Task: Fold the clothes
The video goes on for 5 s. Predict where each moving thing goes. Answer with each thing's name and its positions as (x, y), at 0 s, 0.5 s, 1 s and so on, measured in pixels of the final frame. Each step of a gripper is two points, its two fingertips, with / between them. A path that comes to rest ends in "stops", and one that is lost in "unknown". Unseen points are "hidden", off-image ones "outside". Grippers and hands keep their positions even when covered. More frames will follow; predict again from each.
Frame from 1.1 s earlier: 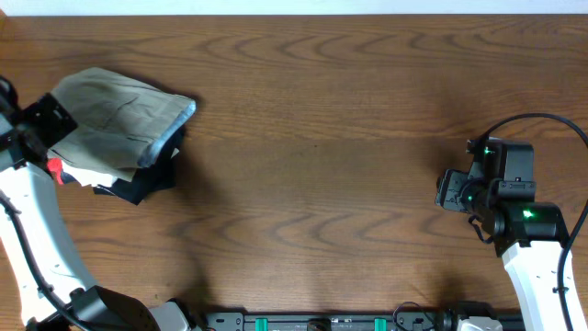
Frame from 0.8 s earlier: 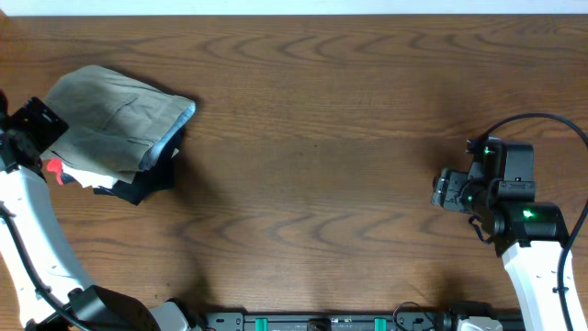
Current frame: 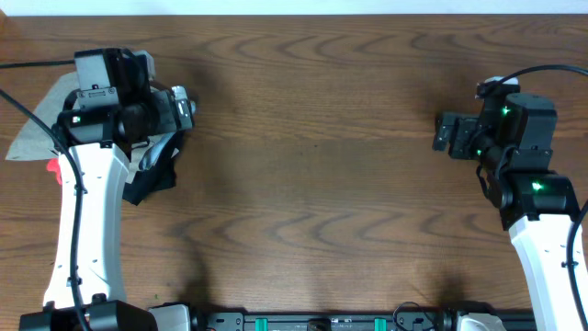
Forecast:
robot's left gripper: (143, 116)/(189, 107) (141, 128)/(196, 129) (158, 197)/(211, 203) (161, 209)/(213, 213) (161, 209)/(213, 213) (161, 209)/(213, 213) (161, 209)/(213, 213) (154, 215)/(208, 221) (160, 185)/(212, 191) (167, 184)/(217, 189) (167, 184)/(216, 189)
robot's right gripper: (437, 115)/(489, 118) (463, 153)/(523, 159) (462, 204)/(520, 211) (454, 229)/(510, 238) (450, 190)/(505, 192) (430, 183)/(480, 183) stops

